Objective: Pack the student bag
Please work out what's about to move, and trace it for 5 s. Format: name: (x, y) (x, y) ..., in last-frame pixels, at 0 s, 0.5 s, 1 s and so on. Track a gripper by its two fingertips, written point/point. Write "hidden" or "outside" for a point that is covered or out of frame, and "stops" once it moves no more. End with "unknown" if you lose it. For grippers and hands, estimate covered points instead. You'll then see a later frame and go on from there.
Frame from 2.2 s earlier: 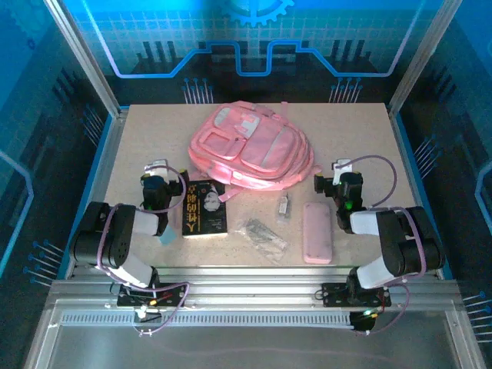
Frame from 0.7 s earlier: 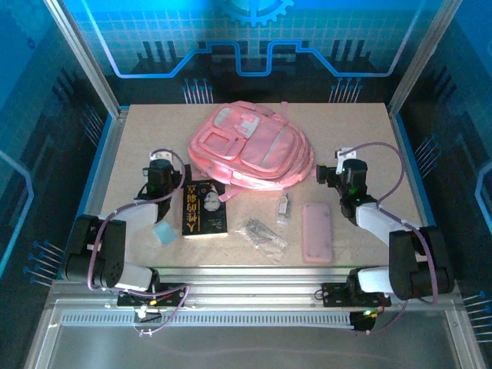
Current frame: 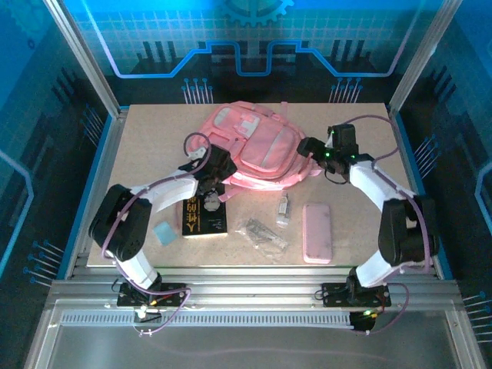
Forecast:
pink backpack: (251, 146) (251, 145) (263, 143) (278, 143) (278, 142) (279, 141) (278, 141) (276, 144) (276, 143) (272, 140) (269, 137)
robot's left gripper: (205, 180)/(226, 166) (214, 176)/(233, 160) (229, 141)/(246, 127) (205, 132)/(224, 118) (223, 180)/(244, 167) (238, 185)/(258, 172) (225, 152)/(245, 140) (201, 138)/(222, 126) (228, 171)/(251, 164) (260, 184)/(282, 184) (273, 180)/(289, 181)
robot's right gripper: (301, 148)/(320, 159) (300, 156)/(301, 156) (287, 165)/(287, 165) (282, 158)/(296, 165) (318, 139)/(334, 149) (320, 142)/(325, 146) (313, 153)/(314, 154) (305, 169)/(317, 179) (303, 174)/(312, 183) (301, 165)/(301, 166) (297, 157)/(298, 157)

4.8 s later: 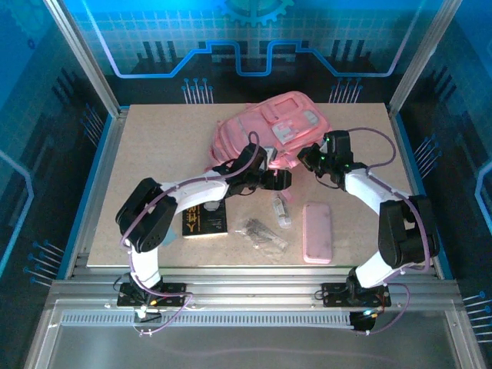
pink backpack: (269, 137) (269, 136) (271, 136) (274, 135) (278, 136) (284, 138) (289, 139) (289, 145) (286, 146) (293, 142) (272, 141)
robot's left gripper: (271, 178)/(289, 180) (276, 176)/(288, 177) (282, 169)/(290, 169) (281, 171)/(282, 171) (244, 173)/(245, 173) (267, 169)/(268, 169) (290, 173)/(290, 173) (287, 188)/(288, 188) (262, 183)/(263, 183) (245, 167)/(246, 167) (254, 181)/(255, 181)
robot's right gripper: (298, 155)/(299, 156) (297, 155)/(297, 156) (297, 152)/(297, 153) (299, 153)/(299, 153) (309, 154)/(309, 154) (310, 136)/(323, 155) (313, 158)/(322, 178) (291, 170)/(295, 180) (292, 174)/(292, 175) (306, 167)/(307, 167) (301, 152)/(305, 156)

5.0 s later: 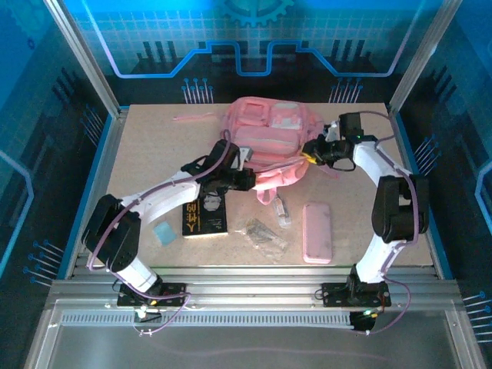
robot's left gripper: (254, 181)/(254, 181) (283, 174)/(283, 174) (289, 182)/(290, 182) (272, 180)/(273, 180) (237, 168)/(237, 168) (275, 169)/(275, 169) (284, 173)/(285, 173) (267, 173)/(267, 173) (240, 162)/(246, 161) (208, 159)/(230, 154) (178, 197)/(200, 188)
robot's right gripper: (301, 152)/(304, 156) (312, 147)/(324, 161) (296, 162)/(305, 177) (296, 168)/(296, 169) (306, 159)/(306, 160) (314, 144)/(329, 161) (302, 159)/(310, 177) (301, 167)/(301, 168) (297, 159)/(301, 167) (276, 165)/(290, 176) (224, 199)/(236, 201)

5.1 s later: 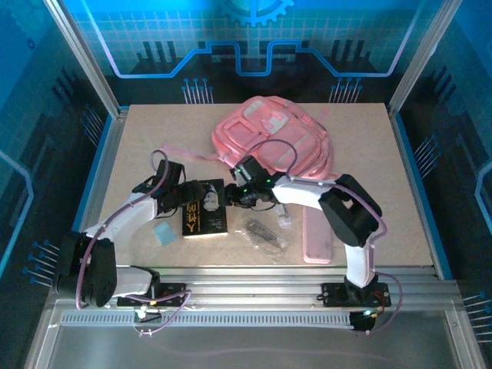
black book with yellow title: (204, 208) (206, 208) (205, 205) (203, 201) (204, 195) (226, 166) (245, 147) (248, 148) (248, 147) (246, 146) (260, 145)
robot's left gripper: (176, 201)/(197, 192) (183, 214)/(192, 209) (186, 212)/(193, 207) (186, 211)/(193, 206) (184, 211)/(196, 202) (189, 170)/(207, 157) (228, 157)/(239, 149) (238, 150)/(241, 147) (239, 151)/(240, 150) (235, 147)/(236, 145) (240, 151)/(242, 149)
robot's right gripper: (220, 202)/(230, 203) (218, 204)/(228, 204) (217, 202)/(226, 203) (213, 197)/(221, 198) (210, 201)/(213, 201) (234, 166)/(237, 166) (253, 154)/(255, 154) (260, 151)/(262, 152) (261, 153)/(265, 155) (265, 162)/(279, 175) (254, 160)/(262, 173)

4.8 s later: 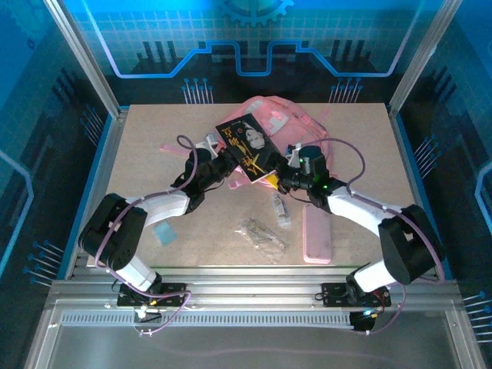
pink backpack: (272, 142) (272, 142) (272, 142) (272, 142) (271, 142) (267, 142) (264, 142) (262, 141) (258, 141) stops
black book with yellow title: (251, 148) (279, 138) (319, 137) (354, 145) (354, 147) (357, 145) (346, 143) (321, 142) (290, 140) (264, 139) (257, 137)
robot's left gripper: (241, 151)/(243, 149) (241, 150)/(242, 148) (265, 144)/(280, 140) (287, 155)/(304, 162) (284, 163)/(295, 170) (285, 167)/(285, 167) (272, 139)/(273, 139) (270, 122)/(271, 122) (270, 122)/(270, 122) (263, 122)/(264, 122) (257, 116)/(258, 116)
robot's right gripper: (255, 162)/(266, 177) (265, 161)/(265, 161) (336, 151)/(337, 153) (363, 162)/(363, 163) (361, 164)/(362, 165) (362, 164)/(362, 166) (367, 160)/(368, 162) (328, 157)/(329, 159) (286, 148)/(287, 149) (279, 147)/(279, 149) (288, 140)/(289, 142)

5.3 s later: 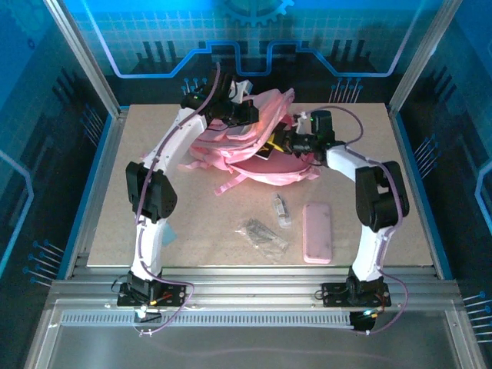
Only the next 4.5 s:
pink backpack: (254, 138) (257, 142) (255, 143) (254, 144) (253, 145) (252, 145) (253, 145) (259, 146) stops
robot's left gripper: (258, 119)/(259, 119) (262, 124)/(262, 124) (263, 131)/(271, 128) (222, 163)/(238, 154) (211, 173)/(223, 162) (213, 179)/(223, 166) (220, 169)/(222, 167) (230, 163)/(230, 162) (234, 165)/(234, 164) (235, 164)/(235, 163)
robot's right gripper: (269, 141)/(270, 142) (266, 141)/(272, 147) (307, 137)/(323, 144) (296, 165)/(315, 168) (278, 179)/(294, 180) (276, 180)/(291, 181) (266, 189)/(280, 188) (239, 197)/(249, 195) (236, 185)/(249, 182) (238, 182)/(254, 177)

